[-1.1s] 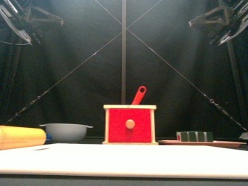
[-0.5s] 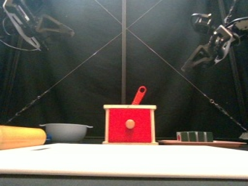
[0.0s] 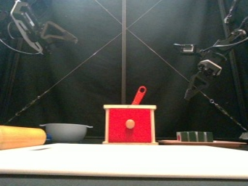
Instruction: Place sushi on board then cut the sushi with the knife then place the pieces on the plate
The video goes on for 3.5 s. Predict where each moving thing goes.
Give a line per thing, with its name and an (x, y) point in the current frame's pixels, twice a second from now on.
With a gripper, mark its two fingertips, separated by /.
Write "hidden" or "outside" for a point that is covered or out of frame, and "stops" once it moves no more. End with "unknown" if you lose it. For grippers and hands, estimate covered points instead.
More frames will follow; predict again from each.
green toy sushi roll: (195, 137) (195, 137) (195, 137) (195, 137) (195, 137) (194, 130) (193, 113) (193, 95)
left gripper: (77, 40)/(75, 43) (77, 43)/(75, 46) (76, 46)/(74, 49) (75, 47)/(74, 50) stops
right gripper: (185, 98)/(188, 99) (191, 113)/(191, 113) (199, 127)/(195, 126) (202, 137)/(195, 134) (202, 141)/(197, 139) (200, 134)/(197, 133) (198, 113)/(196, 114) (199, 93)/(198, 97)

